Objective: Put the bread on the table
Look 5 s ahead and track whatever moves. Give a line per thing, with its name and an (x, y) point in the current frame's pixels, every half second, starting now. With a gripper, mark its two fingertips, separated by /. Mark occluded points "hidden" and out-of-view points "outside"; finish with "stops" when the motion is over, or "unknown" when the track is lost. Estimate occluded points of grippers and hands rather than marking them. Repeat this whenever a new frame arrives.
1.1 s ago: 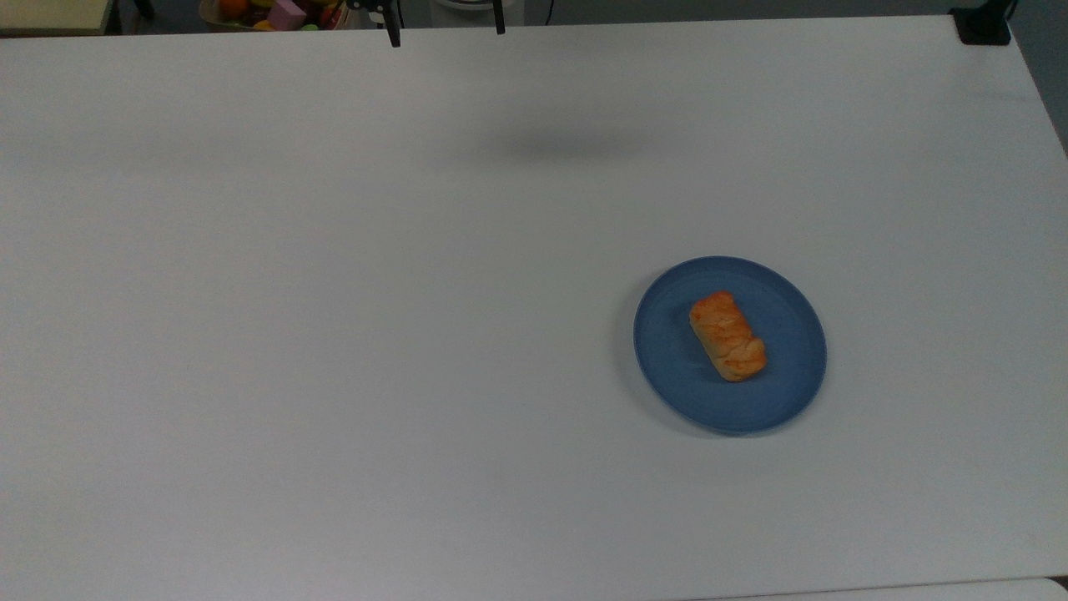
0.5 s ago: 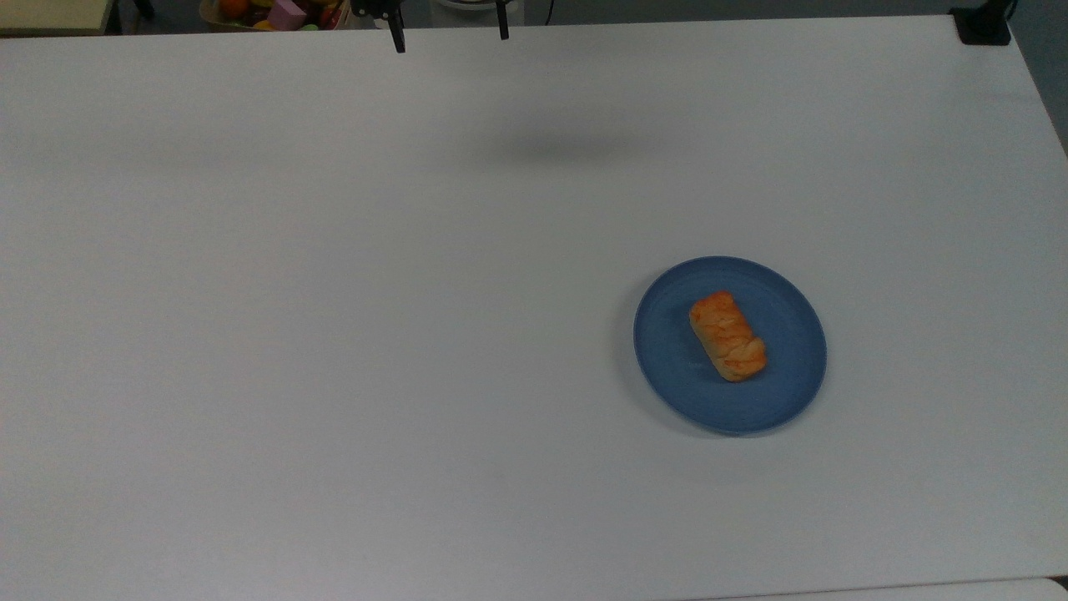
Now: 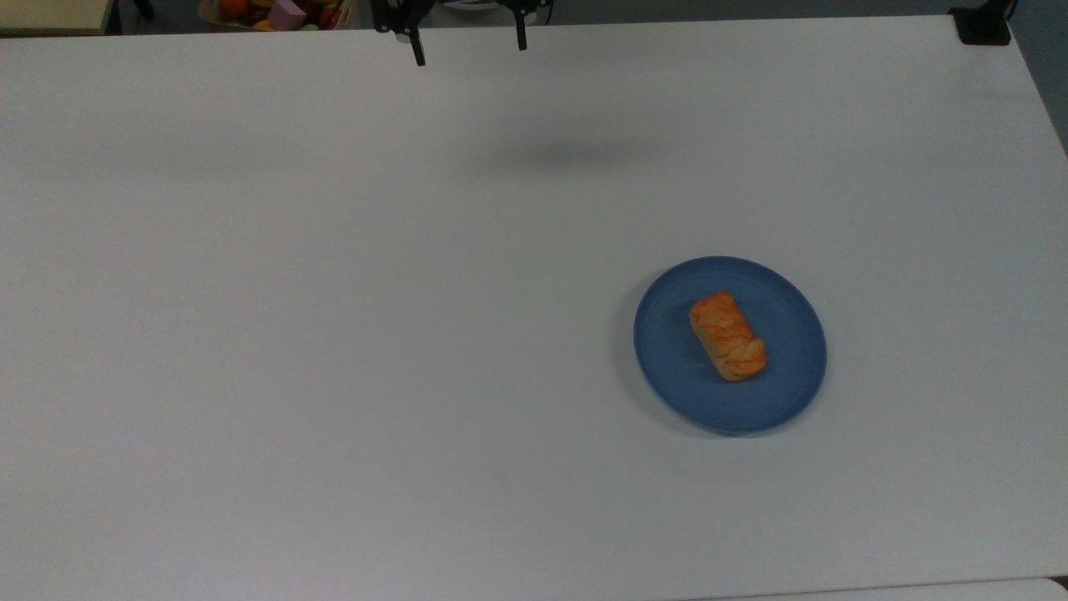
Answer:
golden bread pastry: (728, 336) (728, 336) (728, 336) (728, 336) (728, 336) (719, 340) (719, 344) (723, 253) (706, 135) (708, 97) (722, 103)
gripper: (426, 58)/(518, 45) (503, 135)/(590, 120) (607, 218)/(693, 206) (671, 298)/(750, 284) (687, 327)/(759, 312) (682, 339)/(736, 326) (701, 338)/(729, 332) (710, 249)/(740, 244) (680, 117)/(710, 112) (689, 80)/(717, 72) (709, 101)/(735, 93)

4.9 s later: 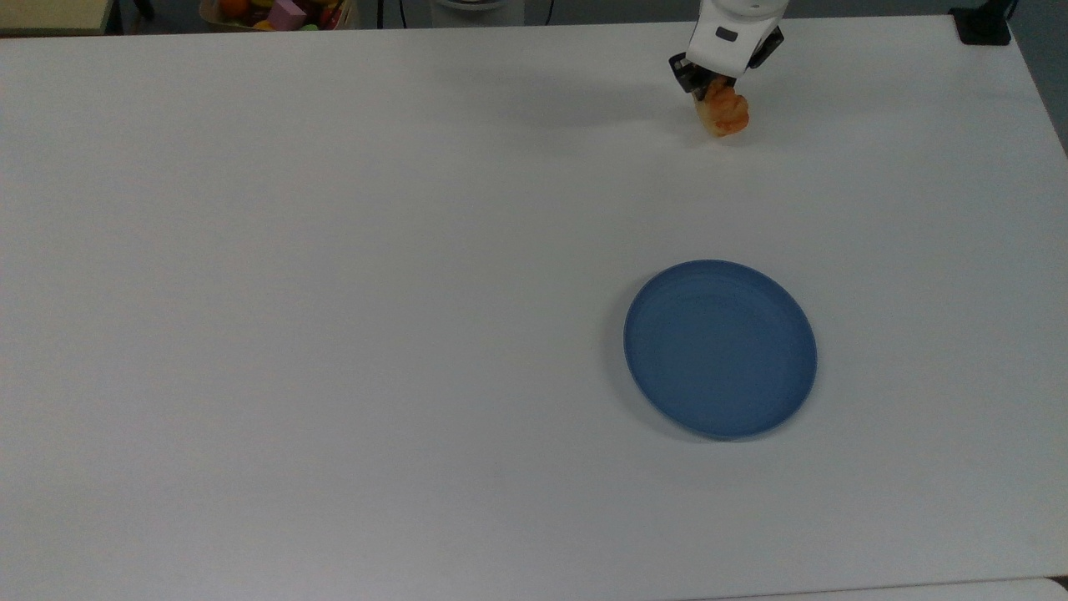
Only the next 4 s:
gripper: (705, 91)/(730, 82) (715, 102)/(744, 94) (698, 95)/(761, 86) (686, 60)/(761, 54) outside outside (440, 16)/(534, 11) (426, 23)/(519, 12) (426, 24)/(519, 12)

